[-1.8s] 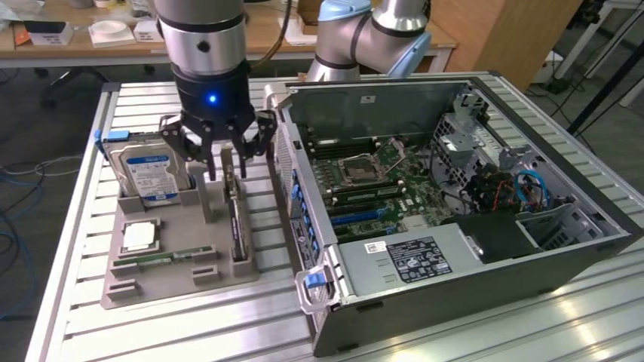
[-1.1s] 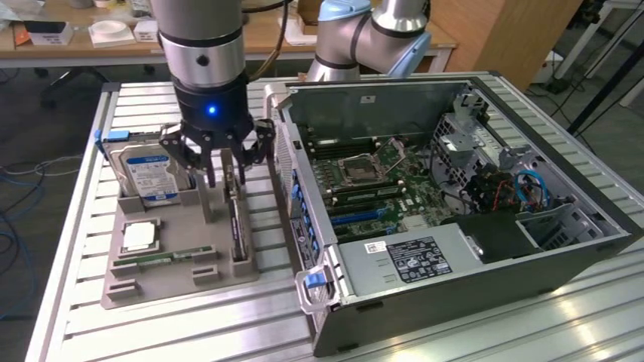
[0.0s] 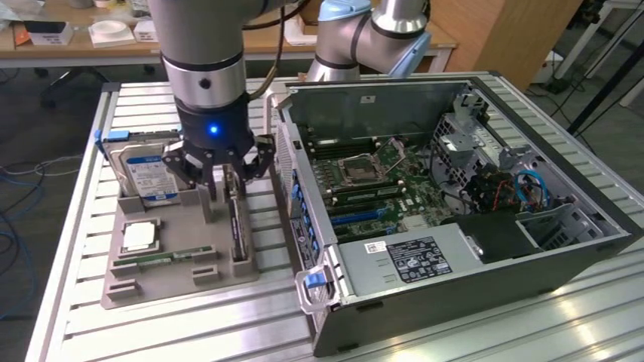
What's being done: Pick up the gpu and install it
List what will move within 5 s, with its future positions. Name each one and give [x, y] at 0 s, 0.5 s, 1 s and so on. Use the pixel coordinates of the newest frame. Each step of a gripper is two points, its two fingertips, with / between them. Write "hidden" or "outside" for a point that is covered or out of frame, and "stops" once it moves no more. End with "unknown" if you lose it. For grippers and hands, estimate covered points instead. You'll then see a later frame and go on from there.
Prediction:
gripper: [242, 195]/[215, 198] [242, 200]/[216, 203] [243, 205]/[217, 207] [244, 210]/[218, 213] [244, 214]/[219, 217] [245, 217]/[220, 220] stops

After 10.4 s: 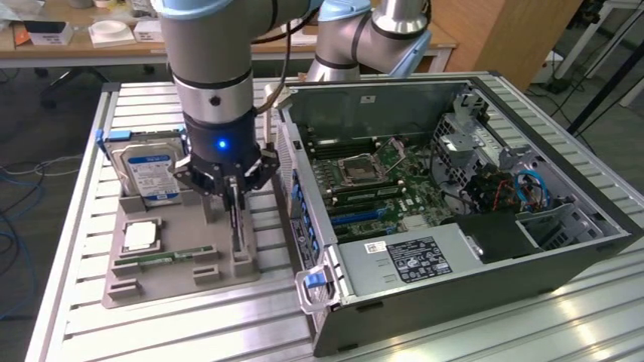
graphics card: [234, 204] [233, 195] [232, 185] [230, 173] [228, 161] [227, 149] [226, 140] [225, 132] [225, 132] [225, 132] [237, 128]
gripper: [240, 206]/[229, 207] [239, 196]/[227, 197] [238, 185]/[226, 187] [237, 174]/[225, 175] [236, 162]/[223, 163] [234, 149]/[221, 150] [233, 134]/[219, 135] [232, 129]/[218, 130] [232, 129]/[218, 130] [232, 129]/[218, 130] [241, 128]/[227, 129]

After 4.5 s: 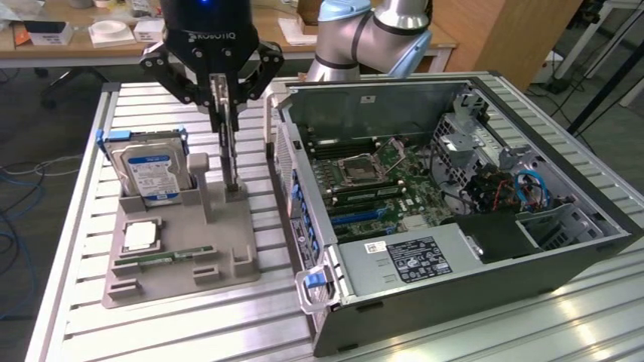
graphics card: [225, 132] [237, 128] [255, 125] [279, 123] [296, 123] [313, 123] [330, 123] [348, 124] [363, 123] [378, 121] [393, 120]
gripper: [232, 129]/[218, 130] [241, 128]/[227, 129] [261, 127]/[247, 128] [279, 125]/[266, 126] [298, 124]/[284, 124] [315, 122]/[303, 123] [330, 121]/[318, 122] [347, 120]/[335, 120] [363, 118]/[351, 119] [379, 117]/[367, 118] [394, 116]/[383, 116]

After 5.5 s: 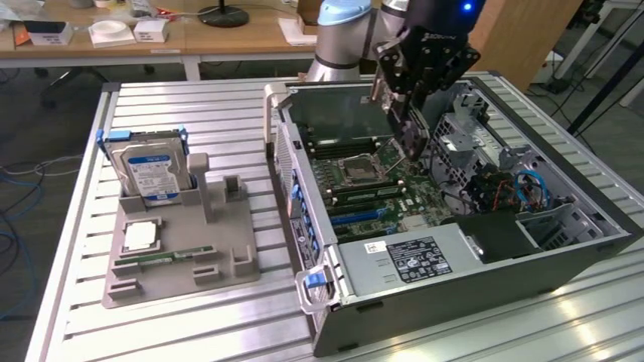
graphics card: [406, 118] [410, 117] [414, 117] [418, 116] stops
gripper: [409, 114]/[398, 115] [424, 113]/[413, 114] stops

